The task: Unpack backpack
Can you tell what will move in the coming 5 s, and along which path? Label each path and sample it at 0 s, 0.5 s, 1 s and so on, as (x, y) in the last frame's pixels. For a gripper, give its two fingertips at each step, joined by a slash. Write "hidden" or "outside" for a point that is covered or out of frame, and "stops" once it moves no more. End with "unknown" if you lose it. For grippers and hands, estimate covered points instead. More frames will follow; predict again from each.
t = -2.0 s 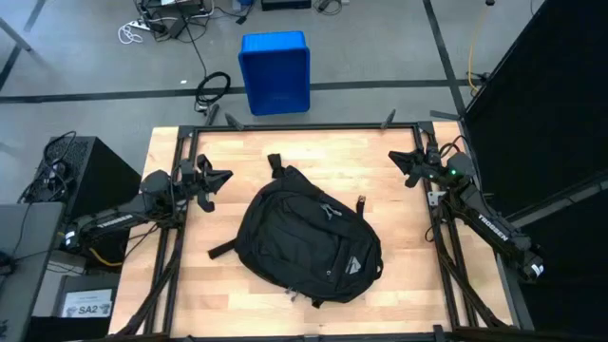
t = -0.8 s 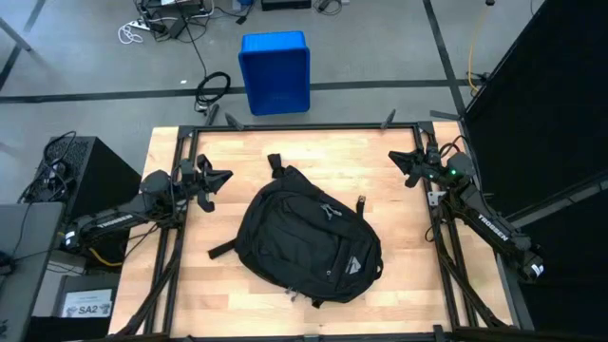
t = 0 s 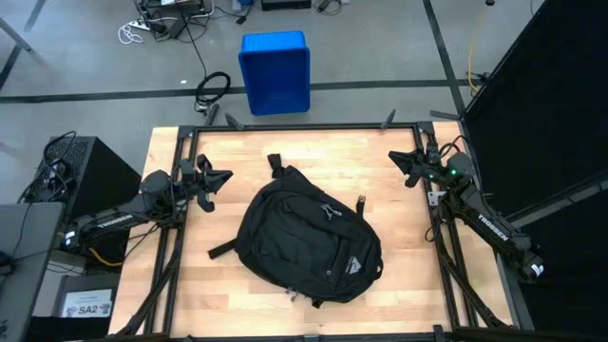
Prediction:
left gripper: (233, 174)/(233, 172) (233, 174)/(233, 172) (233, 174)/(233, 172) (233, 174)/(233, 172) (230, 170)/(230, 168) (233, 171)/(233, 169) (244, 175)/(244, 173) (264, 186)/(264, 184) (280, 198)/(280, 196) (289, 207)/(289, 203) (309, 214)/(311, 209)
right gripper: (389, 155)/(389, 153) (389, 155)/(389, 153) (389, 155)/(389, 153) (389, 155)/(389, 153) (389, 153)/(390, 152) (391, 150)/(392, 148) (392, 155)/(393, 153) (359, 172)/(360, 170) (331, 191)/(331, 188) (327, 199)/(327, 196) (329, 194)/(329, 191)

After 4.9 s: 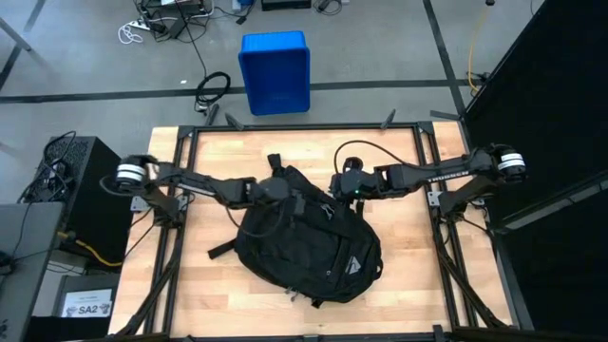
black backpack: (308, 239) (308, 239) (308, 239) (308, 239) (308, 239) (308, 239) (308, 239) (305, 260) (284, 269) (274, 271) (267, 274)
left gripper: (306, 214)/(307, 209) (323, 217)/(326, 207) (328, 219)/(331, 207) (331, 220)/(334, 208) (333, 219)/(336, 208) (334, 217)/(336, 209) (336, 214)/(337, 209) (325, 237)/(326, 234) (299, 257)/(300, 254) (271, 265)/(275, 260) (245, 272)/(251, 263)
right gripper: (329, 194)/(329, 191) (330, 194)/(330, 191) (331, 194)/(331, 191) (331, 194)/(331, 191) (332, 194)/(332, 191) (332, 194)/(332, 191) (332, 194)/(332, 191) (333, 196)/(333, 192) (321, 210)/(321, 204) (317, 212)/(317, 206) (315, 211)/(315, 204)

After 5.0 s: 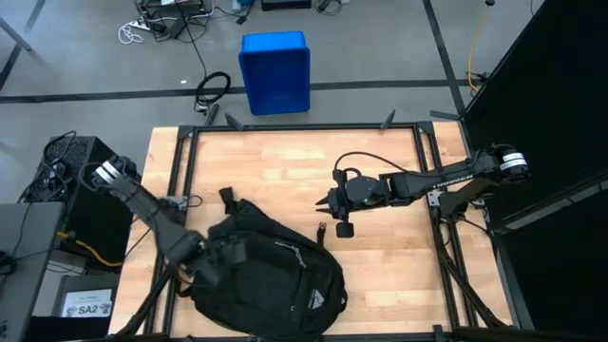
black backpack: (267, 274) (267, 273) (264, 262) (288, 251) (288, 247) (288, 244) (289, 241) (289, 241) (289, 241) (289, 242) (293, 244)
left gripper: (240, 272)/(247, 262) (219, 273)/(225, 266) (230, 248)/(232, 245) (270, 202)/(270, 199) (263, 214)/(264, 209) (256, 226)/(257, 218) (249, 239)/(251, 228) (247, 253)/(249, 243) (245, 268)/(247, 259) (244, 276)/(246, 270) (253, 273)/(253, 269)
right gripper: (315, 211)/(315, 204) (315, 217)/(314, 210) (315, 228)/(315, 222) (316, 229)/(315, 222) (310, 232)/(309, 225) (305, 235)/(303, 228) (299, 238)/(297, 231) (295, 235)/(293, 228) (292, 232)/(290, 226) (290, 232)/(288, 225) (292, 245)/(289, 239)

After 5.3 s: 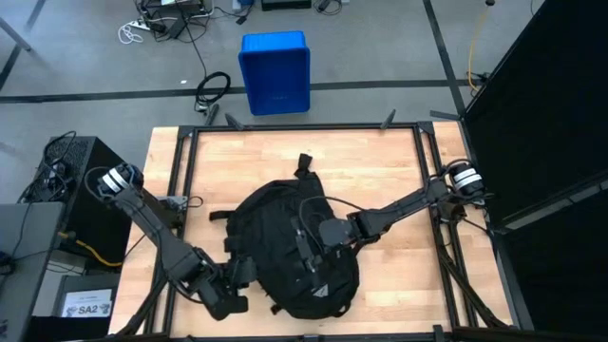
black backpack: (295, 246) (299, 242) (303, 236) (303, 235) (304, 235) (304, 235) (306, 236) (305, 236) (299, 232) (293, 228) (298, 227)
left gripper: (257, 272)/(257, 269) (266, 267)/(266, 264) (274, 263)/(274, 260) (274, 263)/(274, 260) (274, 262)/(274, 259) (273, 262)/(273, 259) (267, 261)/(267, 258) (268, 259)/(268, 256) (264, 251)/(264, 248) (257, 242)/(257, 239) (269, 251)/(267, 244)
right gripper: (293, 253)/(290, 246) (293, 261)/(290, 254) (284, 257)/(282, 249) (276, 266)/(273, 252) (276, 268)/(273, 254) (274, 267)/(273, 261) (274, 269)/(273, 265) (273, 269)/(272, 266) (278, 274)/(277, 271) (284, 280)/(283, 276) (296, 269)/(295, 265)

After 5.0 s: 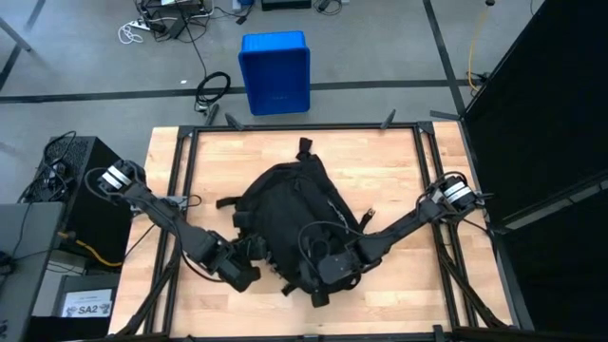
left gripper: (269, 251)/(267, 244) (262, 256)/(254, 242) (266, 260)/(259, 247) (270, 263)/(264, 251) (274, 267)/(269, 256) (277, 274)/(272, 260) (280, 277)/(276, 262) (280, 273)/(276, 260) (274, 281)/(269, 267) (279, 280)/(272, 266) (284, 275)/(276, 264)
right gripper: (296, 269)/(295, 265) (289, 255)/(288, 251) (289, 255)/(288, 251) (289, 255)/(288, 251) (289, 255)/(288, 251) (288, 266)/(287, 260) (289, 282)/(289, 274) (285, 280)/(286, 273) (287, 276)/(288, 269) stops

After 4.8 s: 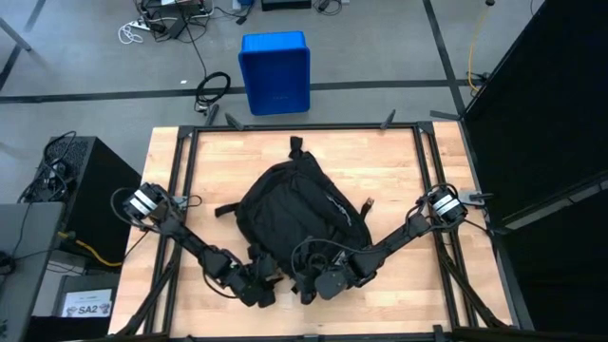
left gripper: (283, 277)/(275, 264) (284, 276)/(279, 266) (284, 283)/(281, 272) (279, 280)/(277, 271) (278, 281)/(277, 274) (277, 282)/(276, 276) (276, 284)/(276, 275) (276, 284)/(276, 275) (273, 286)/(274, 276) (266, 278)/(266, 268) (258, 261)/(257, 252)
right gripper: (288, 275)/(289, 268) (287, 275)/(289, 268) (284, 279)/(287, 270) (279, 287)/(282, 274) (276, 285)/(280, 272) (275, 282)/(278, 270) (275, 279)/(276, 270) (275, 276)/(276, 271) stops

